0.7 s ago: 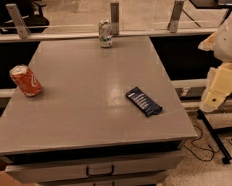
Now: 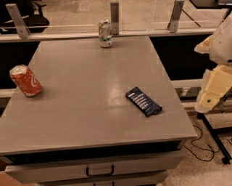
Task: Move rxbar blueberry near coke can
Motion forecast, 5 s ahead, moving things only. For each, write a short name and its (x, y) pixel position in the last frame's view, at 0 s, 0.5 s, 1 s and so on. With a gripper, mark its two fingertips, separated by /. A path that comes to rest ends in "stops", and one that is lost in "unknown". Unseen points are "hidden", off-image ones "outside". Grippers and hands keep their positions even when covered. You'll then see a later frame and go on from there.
dark blue rxbar blueberry: (144, 102) (144, 102) (144, 102) (144, 102) (144, 105) (144, 106) (145, 97) (143, 89) (132, 91) (112, 93) (83, 94)
robot gripper with yellow fingers: (200, 110)/(195, 50) (173, 119)/(176, 66) (152, 122)/(160, 78) (139, 120)/(147, 89) (135, 113)/(139, 97) (136, 110)/(138, 99) (137, 102)/(140, 91) (135, 95)/(137, 83) (124, 96)/(126, 84) (105, 99)/(107, 86) (77, 101)/(79, 87)

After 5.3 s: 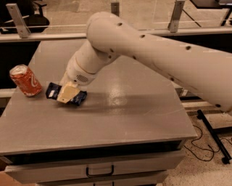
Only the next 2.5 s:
dark blue rxbar blueberry: (66, 94) (58, 90) (56, 90) stops
robot gripper with yellow fingers: (60, 101)/(62, 88) (53, 97)/(54, 83) (49, 97)/(53, 77) (48, 98)/(55, 68) (53, 97)/(63, 55) (83, 76)/(90, 28)

